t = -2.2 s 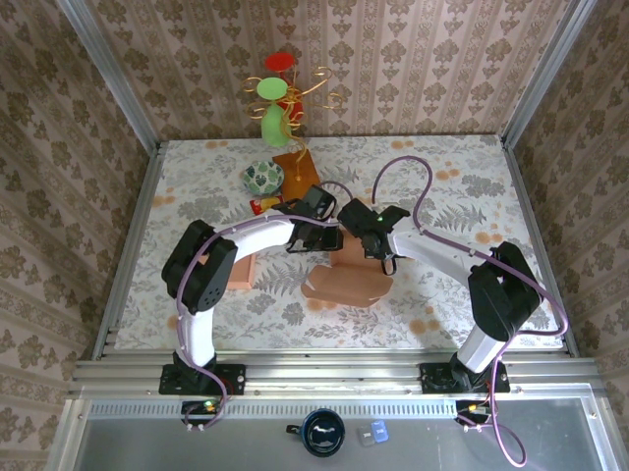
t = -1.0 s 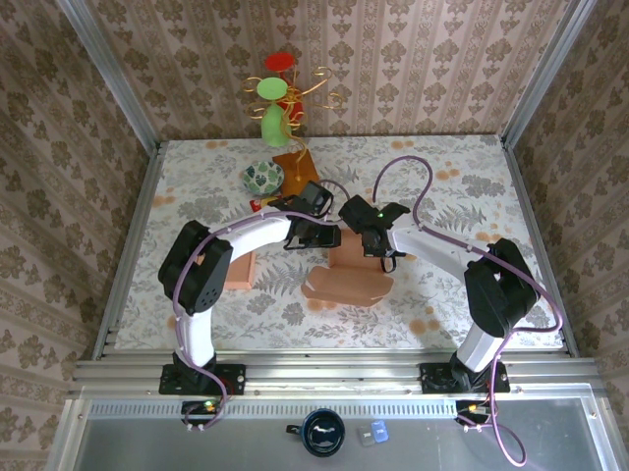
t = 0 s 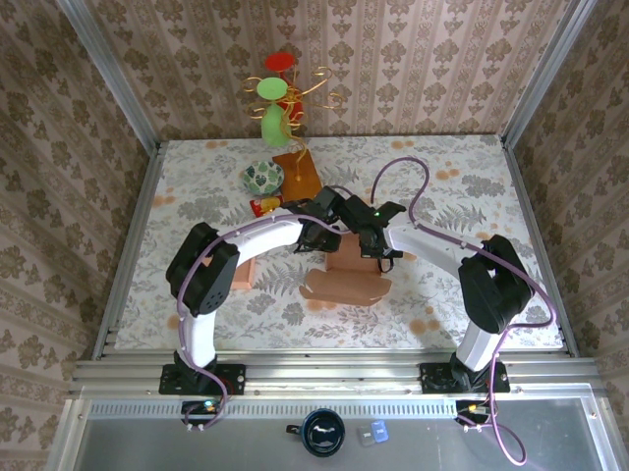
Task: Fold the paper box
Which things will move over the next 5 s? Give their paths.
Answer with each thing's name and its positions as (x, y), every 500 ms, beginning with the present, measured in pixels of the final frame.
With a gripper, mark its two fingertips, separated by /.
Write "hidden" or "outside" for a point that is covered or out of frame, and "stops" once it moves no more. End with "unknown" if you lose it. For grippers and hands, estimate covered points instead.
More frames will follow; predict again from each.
pink paper box: (349, 270) (351, 272) (350, 272) (356, 269) (366, 266) (376, 262) (379, 261) (377, 261) (376, 262) (376, 262) (372, 254)
robot's left gripper: (325, 243)/(332, 244) (328, 245)/(340, 246) (330, 244)/(331, 244) (325, 236)/(339, 239) (291, 198)/(305, 199) (314, 260)/(324, 258) (338, 261)/(347, 258) stops
robot's right gripper: (385, 247)/(387, 247) (386, 248)/(388, 248) (386, 249)/(388, 249) (385, 250)/(387, 251) (410, 268)/(411, 269) (404, 285)/(405, 287) (390, 294)/(390, 296) (383, 273)/(391, 293) (397, 242)/(410, 253) (391, 254)/(403, 257) (391, 260)/(394, 261)

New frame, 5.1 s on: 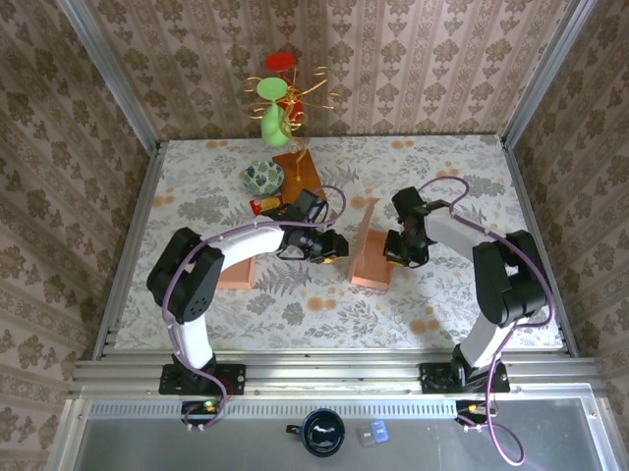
pink paper box: (371, 252) (387, 250) (390, 248) (391, 247) (392, 246) (392, 246) (392, 247) (392, 248) (386, 249) (356, 248) (350, 246)
robot's left gripper: (339, 257)/(347, 255) (319, 246)/(328, 243) (318, 255)/(327, 252) (319, 261)/(328, 258) (329, 243)/(339, 243) (344, 234)/(353, 243) (354, 232)/(359, 239) (358, 237)/(359, 238) (351, 238)/(351, 239) (315, 234)/(315, 234) (313, 234)/(314, 235)
robot's right gripper: (393, 261)/(394, 261) (409, 275)/(409, 275) (400, 280)/(401, 281) (393, 269)/(396, 284) (421, 224)/(433, 235) (434, 220)/(448, 226) (433, 218)/(446, 224) (431, 218)/(443, 224) (428, 220)/(441, 224) (403, 236)/(417, 228) (385, 235)/(397, 226)

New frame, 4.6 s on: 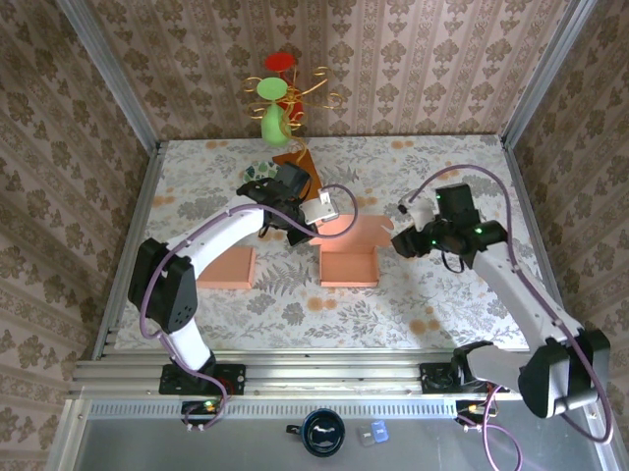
pink paper box: (350, 248) (350, 245) (350, 242) (349, 244) (349, 245) (349, 239) (351, 226) (355, 223) (358, 227) (360, 233) (362, 244)
robot's left gripper: (314, 233)/(314, 234) (313, 235)/(313, 236) (313, 231)/(313, 231) (315, 227)/(315, 228) (315, 227)/(315, 228) (315, 225)/(316, 225) (320, 210)/(321, 211) (330, 205)/(331, 205) (334, 214)/(335, 214) (335, 222)/(335, 223) (338, 234)/(338, 235)
robot's right gripper: (395, 239)/(409, 229) (383, 233)/(394, 224) (383, 227)/(395, 217) (384, 233)/(397, 221) (384, 238)/(391, 232) (382, 234)/(383, 233) (381, 218)/(382, 218) (382, 214)/(383, 214) (384, 221)/(385, 221) (384, 229)/(385, 229) (378, 231)/(397, 243)

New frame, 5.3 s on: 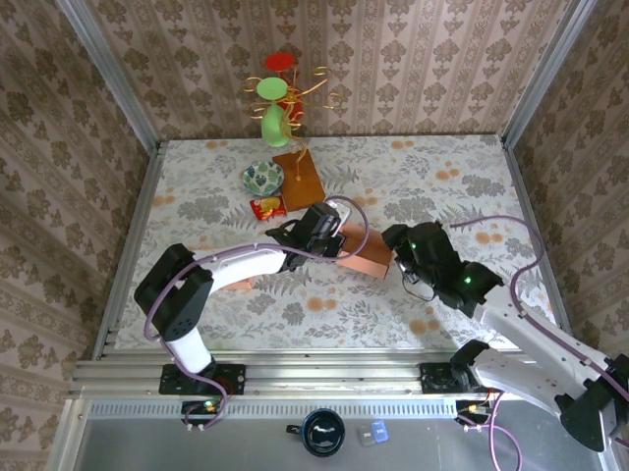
robot's left gripper: (337, 236)/(338, 236) (337, 238)/(337, 239) (336, 239)/(337, 239) (333, 236)/(340, 239) (330, 235)/(343, 240) (309, 227)/(321, 225) (320, 242)/(333, 238) (325, 247)/(337, 242) (332, 248)/(342, 244) (334, 253)/(340, 250) (336, 253)/(340, 251)
robot's right gripper: (387, 235)/(398, 254) (371, 226)/(371, 246) (370, 226)/(370, 233) (368, 229)/(368, 230) (367, 234)/(367, 235) (367, 240)/(367, 241) (370, 251)/(370, 251) (370, 258)/(370, 259) (370, 260)/(370, 261) (369, 264)/(370, 266) (404, 241)/(413, 261)

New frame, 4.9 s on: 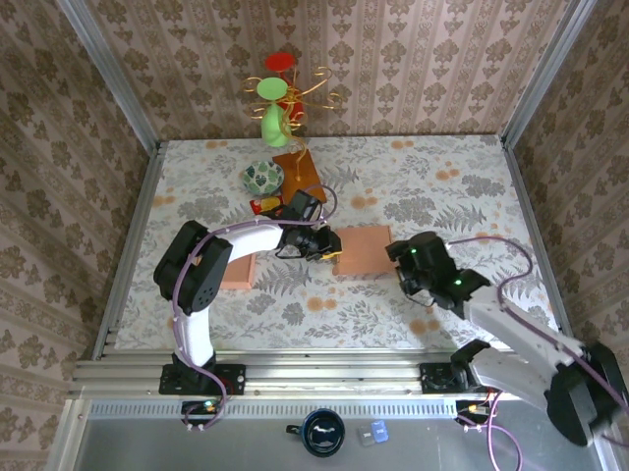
pink paper box: (364, 250) (364, 251) (363, 251) (362, 251) (360, 249) (356, 246) (354, 242) (355, 241) (359, 255) (357, 262) (356, 266)
robot's left gripper: (335, 253)/(340, 251) (336, 253)/(340, 251) (333, 254)/(340, 252) (333, 253)/(338, 252) (334, 252)/(336, 251) (328, 251)/(330, 251) (324, 250)/(328, 249) (319, 233)/(328, 240) (328, 249)/(334, 272) (335, 255)/(339, 279) (342, 261)/(343, 278)
robot's right gripper: (389, 251)/(397, 270) (390, 232)/(403, 243) (382, 244)/(391, 248) (382, 245)/(390, 248) (382, 246)/(397, 254) (373, 241)/(386, 251) (359, 237)/(367, 244) (365, 231)/(370, 240) (371, 244)/(375, 258) (367, 256)/(371, 271) (364, 259)/(367, 276)

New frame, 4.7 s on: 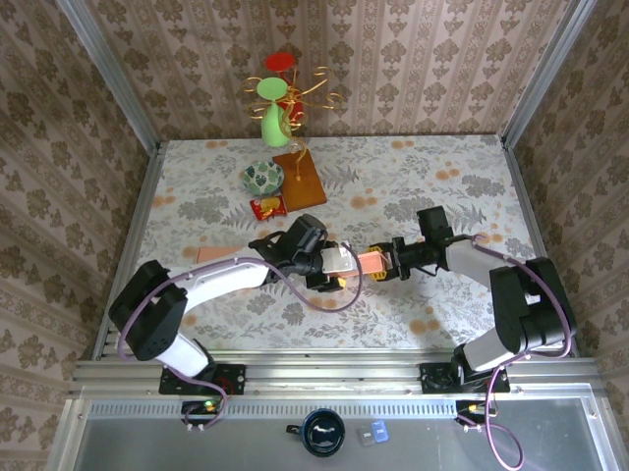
robot's right gripper: (365, 258)/(368, 273) (365, 257)/(369, 279) (401, 243)/(403, 262) (369, 262)/(375, 278) (365, 262)/(368, 271) (368, 260)/(373, 272) (399, 242)/(408, 246) (375, 250)/(387, 249) (371, 253)/(377, 251) stops

